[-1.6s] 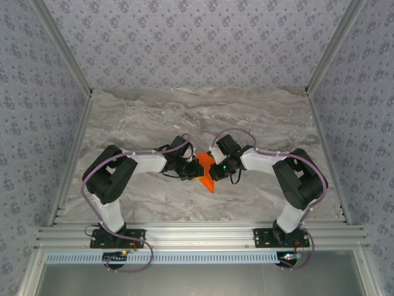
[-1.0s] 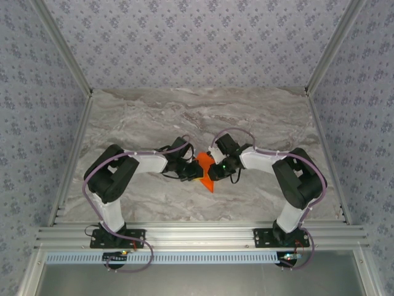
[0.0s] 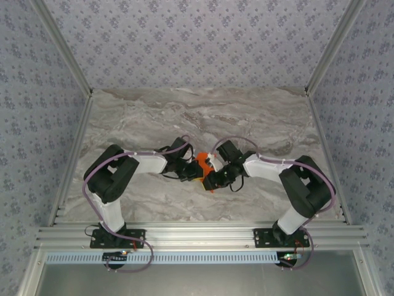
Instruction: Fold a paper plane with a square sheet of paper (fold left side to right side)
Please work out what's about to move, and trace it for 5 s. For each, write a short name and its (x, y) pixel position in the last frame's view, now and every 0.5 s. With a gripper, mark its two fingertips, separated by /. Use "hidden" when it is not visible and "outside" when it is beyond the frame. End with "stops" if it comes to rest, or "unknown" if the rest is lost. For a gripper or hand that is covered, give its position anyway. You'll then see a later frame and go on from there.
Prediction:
robot's left gripper: (202, 178)/(203, 177) (202, 178)/(203, 177) (202, 177)/(203, 177) (200, 174)/(201, 174) (207, 179)/(207, 179) (206, 182)/(206, 182) (203, 178)/(203, 178) (203, 178)/(203, 178) (201, 177)/(201, 177) (199, 175)/(199, 175) (193, 170)/(193, 170)

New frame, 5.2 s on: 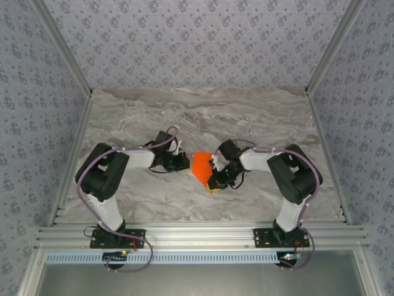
robot's left gripper: (189, 167)/(189, 167) (196, 165)/(196, 164) (204, 176)/(204, 176) (205, 176)/(205, 176) (205, 176)/(205, 176) (205, 176)/(205, 176) (205, 176)/(205, 176) (205, 176)/(205, 176) (205, 176)/(205, 176) (203, 174)/(204, 174) (182, 152)/(191, 150)
robot's right gripper: (210, 192)/(210, 192) (209, 191)/(209, 191) (210, 191)/(210, 191) (217, 190)/(217, 190) (208, 188)/(208, 188) (211, 190)/(211, 190) (220, 192)/(220, 192) (217, 188)/(217, 188) (217, 189)/(217, 189) (222, 191)/(222, 191) (220, 186)/(223, 186)

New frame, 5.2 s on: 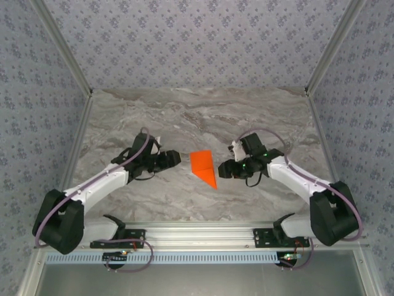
robot's left gripper: (170, 164)/(180, 159) (175, 173)/(185, 167) (178, 171)/(187, 165) (184, 169)/(194, 164) (192, 171)/(201, 165) (199, 168)/(205, 164) (201, 163)/(207, 159) stops
robot's right gripper: (219, 175)/(227, 175) (212, 171)/(219, 172) (209, 169)/(212, 169) (212, 169)/(212, 169) (214, 171)/(214, 171) (213, 167)/(218, 167) (220, 166)/(233, 163) (221, 176)/(234, 171) (206, 186)/(217, 179) (202, 182)/(211, 175) (205, 178)/(212, 173)

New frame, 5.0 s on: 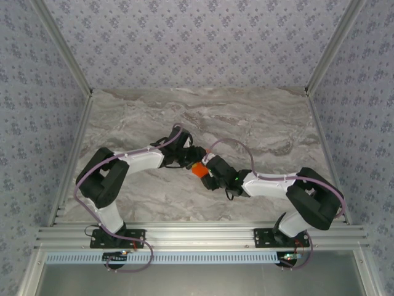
robot's left gripper: (200, 163)/(207, 158) (199, 164)/(206, 160) (192, 162)/(202, 156) (187, 168)/(194, 164) (190, 171)/(196, 167) (197, 169)/(203, 165) stops

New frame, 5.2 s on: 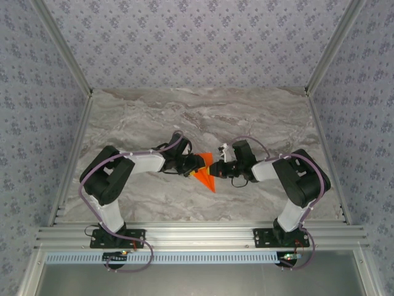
robot's left gripper: (197, 171)/(204, 167) (197, 171)/(204, 167) (197, 171)/(204, 167) (197, 171)/(204, 167) (197, 171)/(204, 167) (197, 171)/(204, 167) (199, 166)/(204, 163) (209, 161)/(212, 159) (209, 164)/(212, 162) (206, 165)/(210, 164) (205, 167)/(208, 165)

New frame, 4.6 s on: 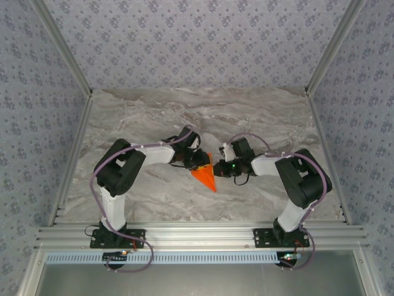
robot's right gripper: (212, 173)/(212, 173) (211, 172)/(213, 173) (212, 169)/(214, 169) (206, 183)/(209, 183) (207, 185)/(210, 186) (208, 187)/(211, 187) (210, 190)/(211, 190) (210, 192)/(212, 192) (211, 195)/(213, 194) (216, 201)/(217, 201) (211, 185)/(211, 185)

